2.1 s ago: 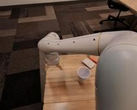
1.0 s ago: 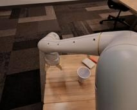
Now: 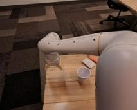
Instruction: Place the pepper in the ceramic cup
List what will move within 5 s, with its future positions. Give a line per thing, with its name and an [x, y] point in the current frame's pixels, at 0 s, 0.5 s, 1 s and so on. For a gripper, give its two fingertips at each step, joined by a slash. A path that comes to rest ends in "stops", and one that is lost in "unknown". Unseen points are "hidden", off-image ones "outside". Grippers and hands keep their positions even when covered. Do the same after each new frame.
robot's right gripper: [47, 73]/[60, 71] [47, 73]/[60, 71] [47, 73]/[60, 71] [47, 72]/[60, 71] [49, 68]/[62, 67] [62, 60]/[74, 59] [71, 55]/[83, 54] [71, 55]/[83, 54] [78, 54]/[90, 52] [83, 54]/[93, 50] [90, 53]/[97, 46]

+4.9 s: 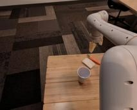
robot's right gripper: [89, 54]/[97, 47] [90, 53]/[97, 46] [90, 55]/[97, 48] [87, 56]/[93, 49] [87, 56]/[92, 50] [87, 57]/[92, 51] [87, 58]/[92, 51] [88, 59]/[93, 52] [88, 61]/[93, 54] [88, 62]/[92, 56] [88, 59]/[89, 58]

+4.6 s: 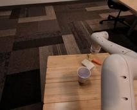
orange pepper: [95, 61] [94, 58] [93, 56] [92, 54] [91, 53] [89, 52] [88, 56] [86, 60] [85, 66] [84, 70] [84, 70]
robot's right gripper: [88, 62]/[91, 56] [89, 59]/[89, 58] [87, 56]/[88, 55] [84, 53]/[84, 53] [82, 53]/[82, 52] [81, 53]/[81, 53] [76, 57]/[76, 56] [77, 61]/[77, 61] [76, 68]/[76, 67] [76, 72]/[76, 71] [75, 72]/[75, 71]

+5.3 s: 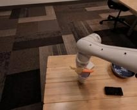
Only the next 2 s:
robot's right gripper: [75, 72]/[75, 71] [77, 73]/[77, 72] [77, 73]/[77, 71] [77, 78]/[76, 66] [78, 80]/[76, 65]

